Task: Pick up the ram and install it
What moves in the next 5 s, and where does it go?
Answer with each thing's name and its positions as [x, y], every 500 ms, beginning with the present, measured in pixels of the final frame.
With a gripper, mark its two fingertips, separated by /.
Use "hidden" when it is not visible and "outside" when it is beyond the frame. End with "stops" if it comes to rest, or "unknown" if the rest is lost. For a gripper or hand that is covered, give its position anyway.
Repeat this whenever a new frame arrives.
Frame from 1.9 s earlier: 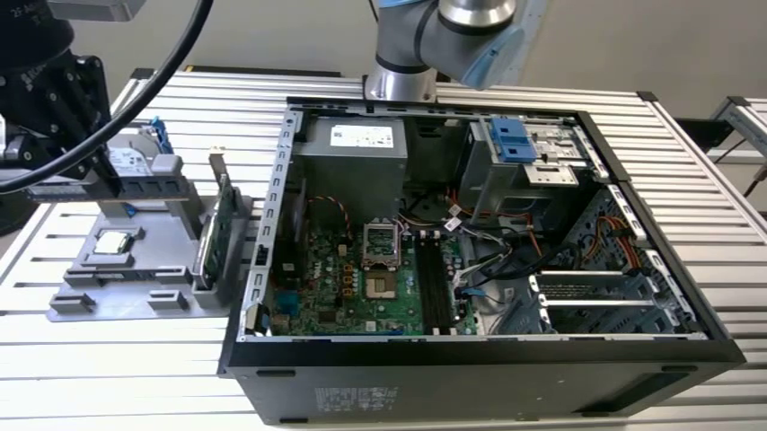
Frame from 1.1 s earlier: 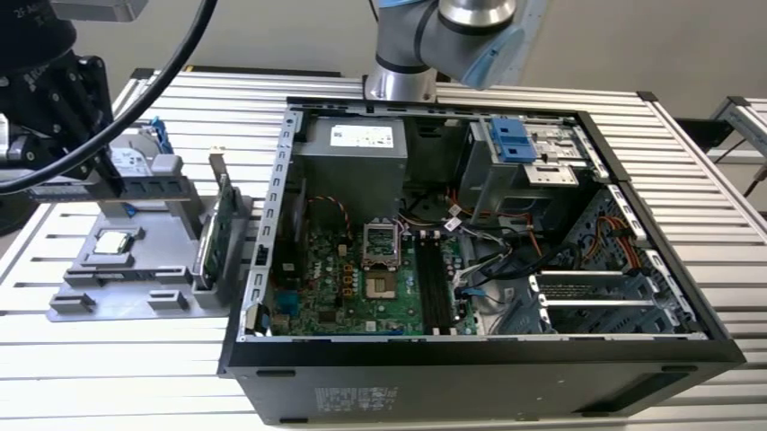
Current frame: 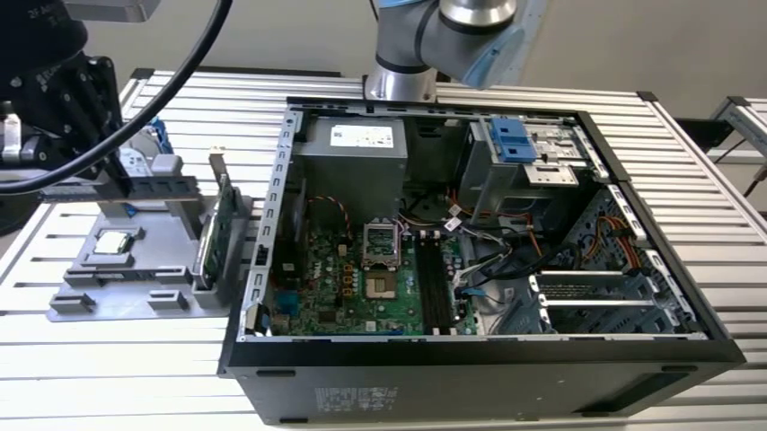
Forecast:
RAM stick: [119, 188] [123, 188] [128, 188] [132, 188] [137, 188] [142, 188] [146, 189] [151, 189] [155, 189] [160, 189] [164, 189]
gripper: [116, 195]/[116, 195] [120, 195]/[120, 195] [125, 195]/[125, 195] [129, 195]/[129, 195] [134, 195]/[134, 195] [139, 195]/[139, 195] [144, 195]/[144, 195] [149, 195]/[149, 195] [153, 195]/[153, 195] [158, 195]/[158, 195] [162, 195]/[162, 195]

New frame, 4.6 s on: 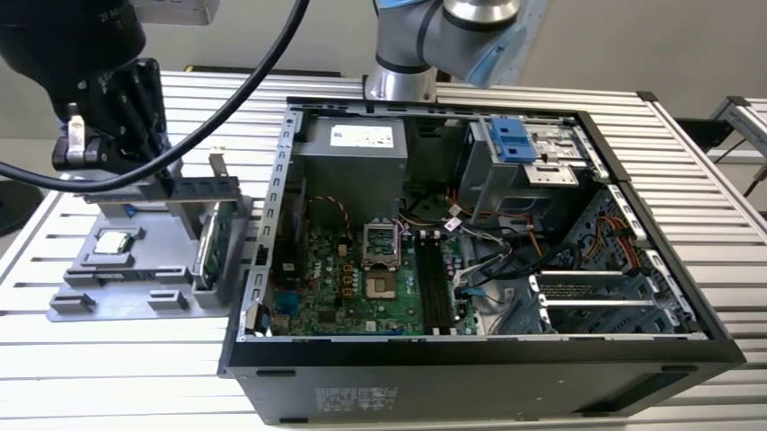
RAM stick: [161, 189] [165, 189] [169, 189] [174, 189] [179, 189] [183, 189] [188, 189] [192, 189] [197, 189] [201, 189] [205, 190]
gripper: [159, 195]/[159, 195] [163, 195]/[163, 195] [167, 195]/[167, 195] [171, 195]/[171, 195] [176, 195]/[176, 195] [181, 195]/[181, 195] [186, 196]/[186, 196] [191, 196]/[191, 196] [196, 196]/[196, 196] [200, 196]/[200, 196] [205, 196]/[205, 196]

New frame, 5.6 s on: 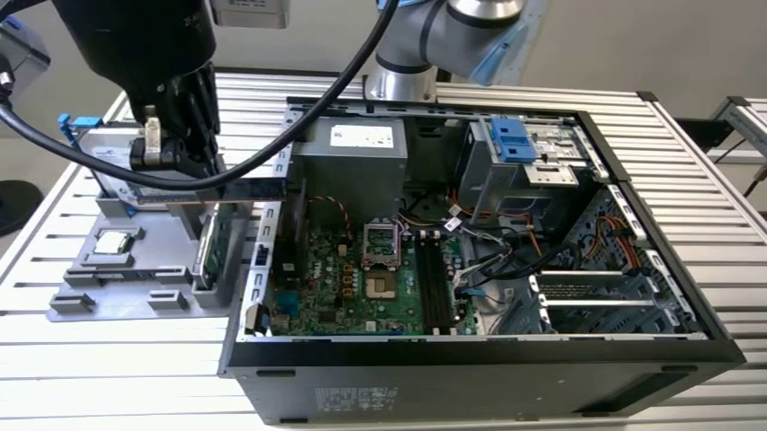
RAM stick: [210, 190] [214, 190] [218, 190] [223, 190] [226, 190] [230, 190] [234, 190] [238, 190] [242, 190] [246, 190] [250, 190]
gripper: [211, 196]/[211, 196] [216, 196]/[216, 196] [220, 196]/[220, 196] [225, 196]/[225, 196] [229, 196]/[229, 196] [233, 196]/[233, 196] [236, 196]/[236, 196] [240, 196]/[240, 196] [244, 196]/[244, 196] [248, 196]/[248, 196] [252, 196]/[252, 196]

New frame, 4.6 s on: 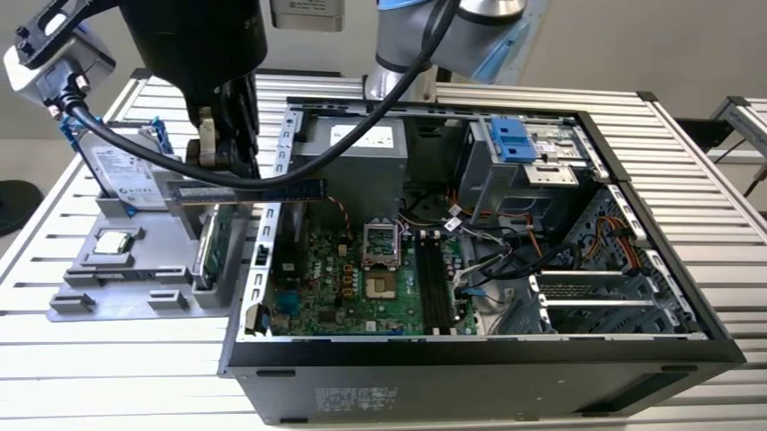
RAM stick: [247, 190] [251, 190] [255, 190] [259, 190] [263, 191] [267, 191] [271, 191] [276, 192] [281, 192] [285, 192] [290, 192]
gripper: [249, 196]/[249, 196] [253, 196]/[253, 196] [257, 196]/[257, 196] [261, 196]/[261, 196] [265, 196]/[265, 196] [269, 196]/[269, 196] [273, 196]/[273, 196] [277, 196]/[277, 196] [282, 196]/[282, 196] [287, 196]/[287, 196] [291, 196]/[291, 196]

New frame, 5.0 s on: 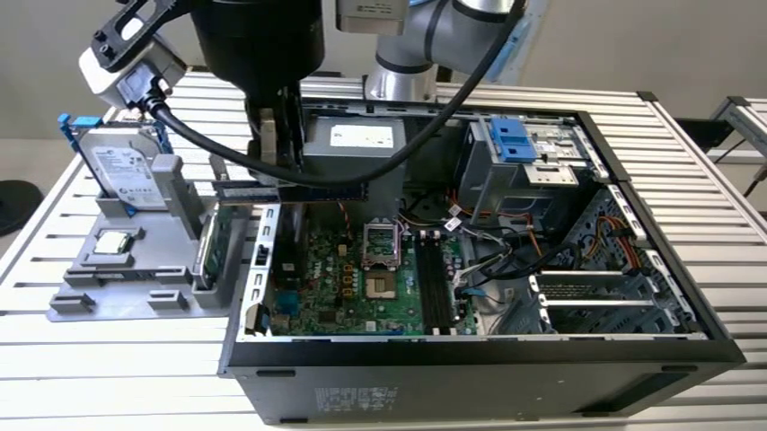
RAM stick: [290, 192] [295, 192] [301, 192] [307, 192] [313, 192] [319, 192] [325, 192] [332, 192] [339, 192] [347, 192] [354, 192]
gripper: [291, 196]/[291, 196] [296, 196]/[296, 196] [300, 196]/[300, 196] [305, 196]/[305, 196] [311, 196]/[311, 196] [319, 196]/[319, 196] [327, 196]/[327, 196] [335, 196]/[335, 196] [342, 196]/[342, 196] [349, 196]/[349, 196] [357, 197]/[357, 197]

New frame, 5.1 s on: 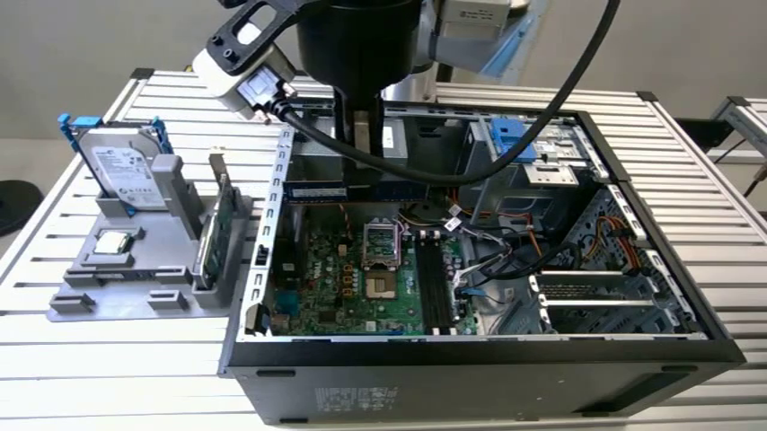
RAM stick: [356, 192] [363, 192] [370, 192] [378, 192] [384, 192] [391, 192] [398, 192] [405, 192] [411, 192] stops
gripper: [358, 197]/[358, 197] [367, 197]/[367, 197] [375, 197]/[375, 197] [380, 197]/[380, 197] [386, 197]/[386, 197] [392, 197]/[392, 197] [398, 197]/[398, 197] [404, 197]/[404, 197] [410, 197]/[410, 197] stops

